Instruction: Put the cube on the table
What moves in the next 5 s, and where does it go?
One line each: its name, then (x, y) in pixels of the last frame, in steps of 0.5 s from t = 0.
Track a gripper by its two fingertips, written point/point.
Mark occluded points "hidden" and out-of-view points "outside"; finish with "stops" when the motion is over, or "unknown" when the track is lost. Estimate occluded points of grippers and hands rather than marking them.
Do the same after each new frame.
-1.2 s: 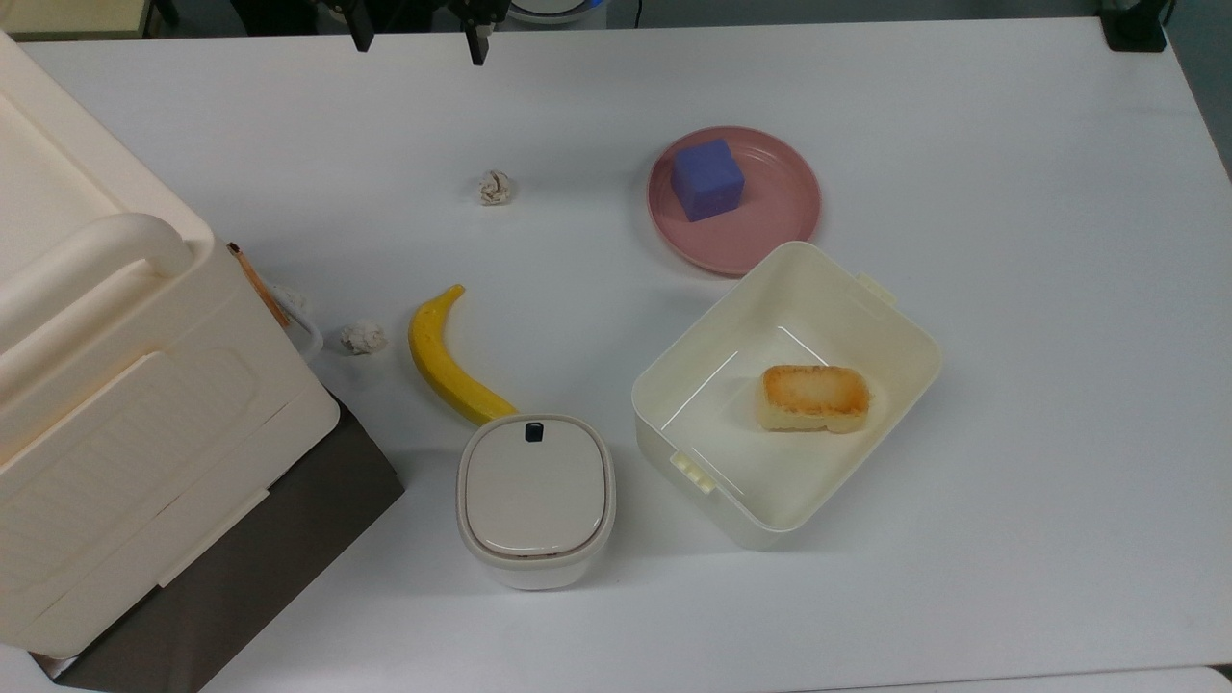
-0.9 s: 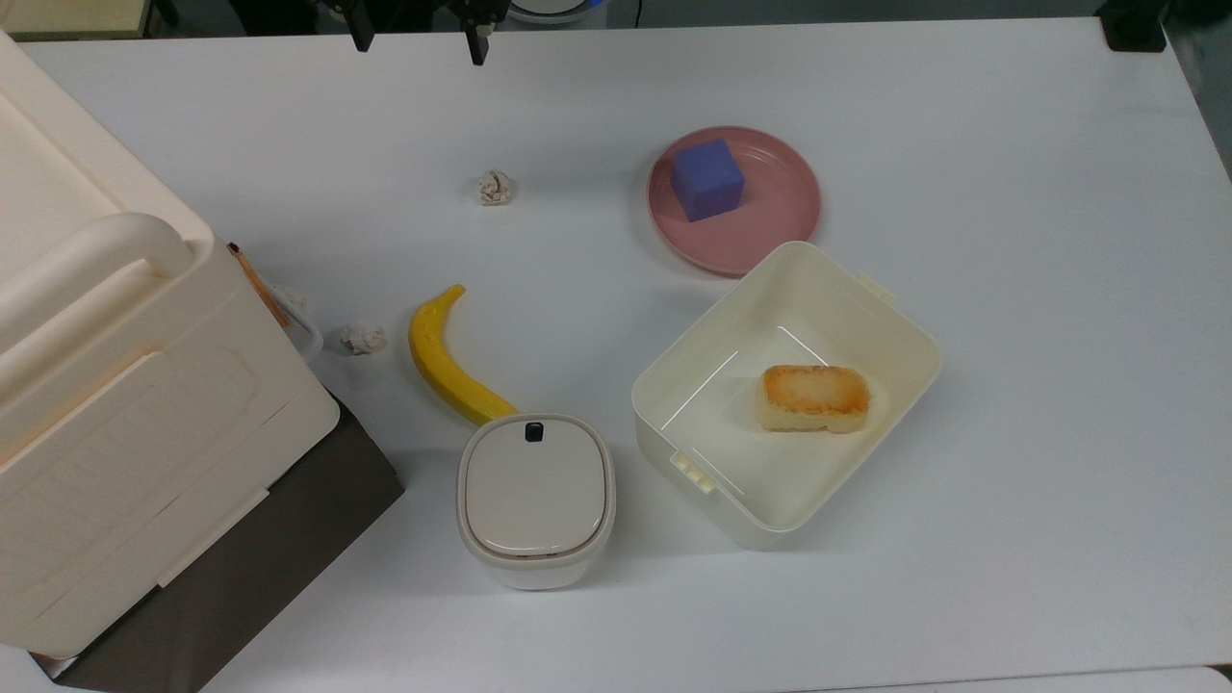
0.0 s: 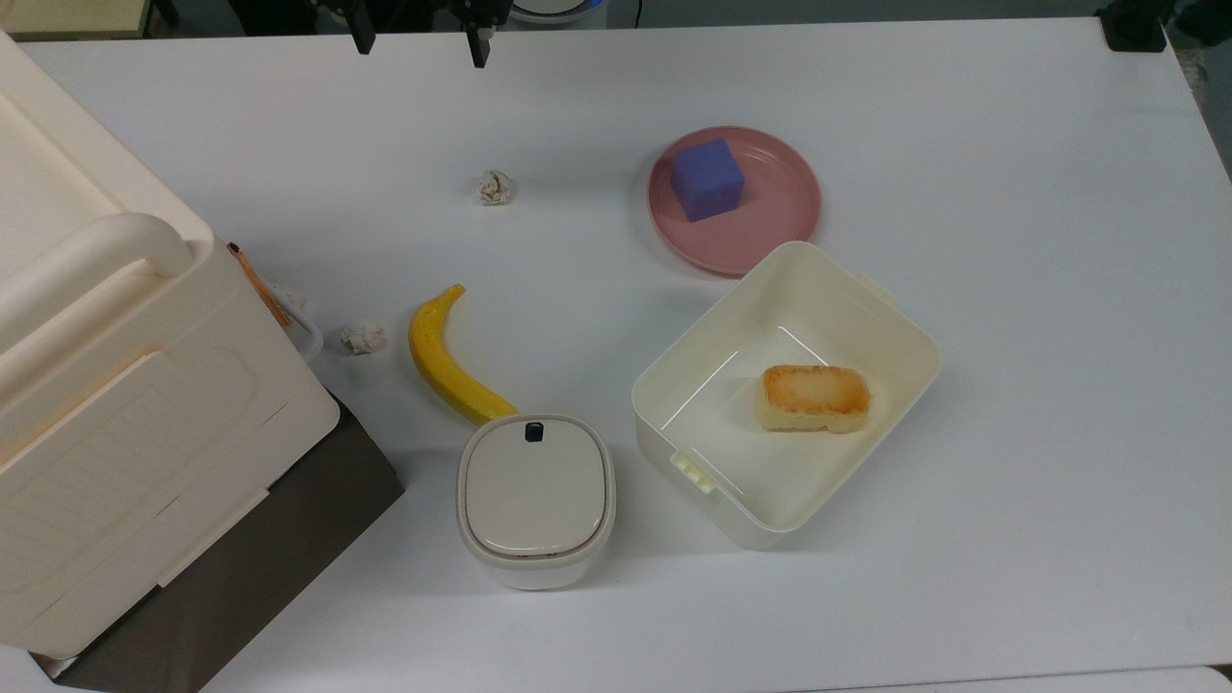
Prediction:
purple cube: (708, 179) (708, 179) (708, 179) (708, 179) (708, 179) (708, 179) (708, 179) (708, 179) (712, 180) (686, 197) (642, 233)
gripper: (373, 49)/(476, 62) (374, 49)/(477, 63) (387, 57)/(492, 64) (490, 94)/(588, 83) (598, 97)/(687, 74) (643, 107)/(725, 82) (682, 154)/(756, 134) (673, 174)/(742, 158) (682, 182)/(738, 171) (684, 191)/(726, 186) (604, 220)/(653, 222)

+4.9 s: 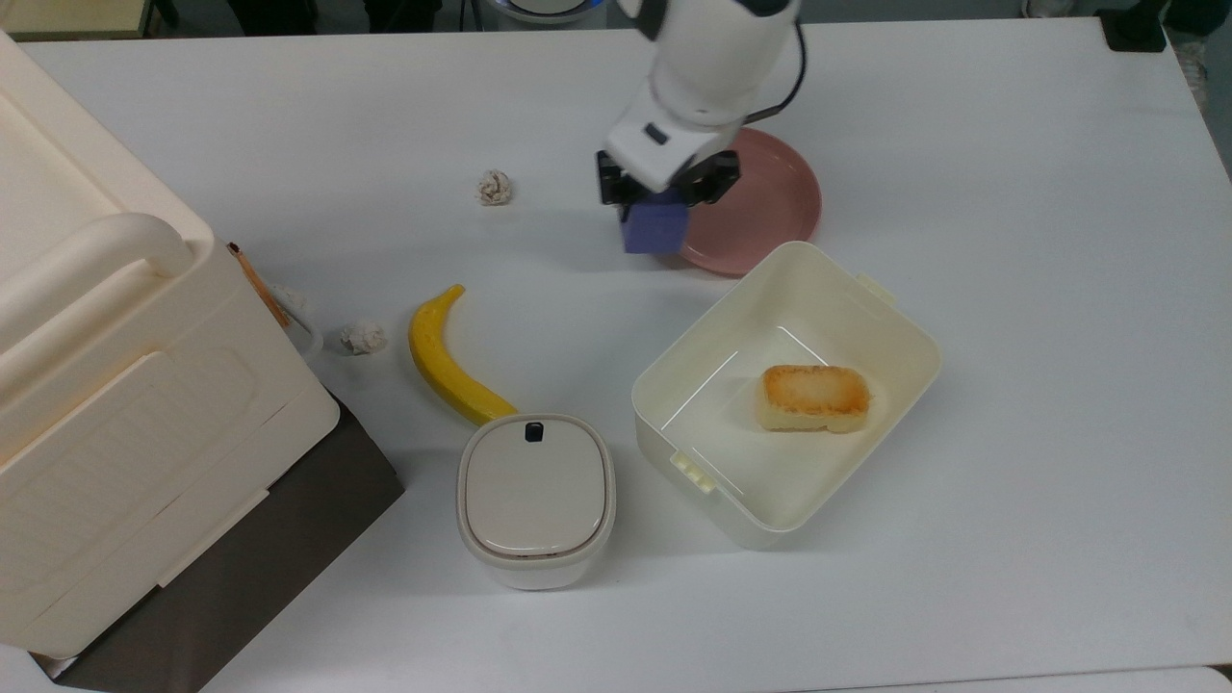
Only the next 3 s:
purple cube: (658, 214) (587, 298) stops
gripper: (625, 214)/(672, 214) (572, 218)/(654, 226) (556, 219)/(642, 231) (432, 142)/(529, 171) outside/(399, 10) outside/(423, 6) (412, 52)/(509, 77)

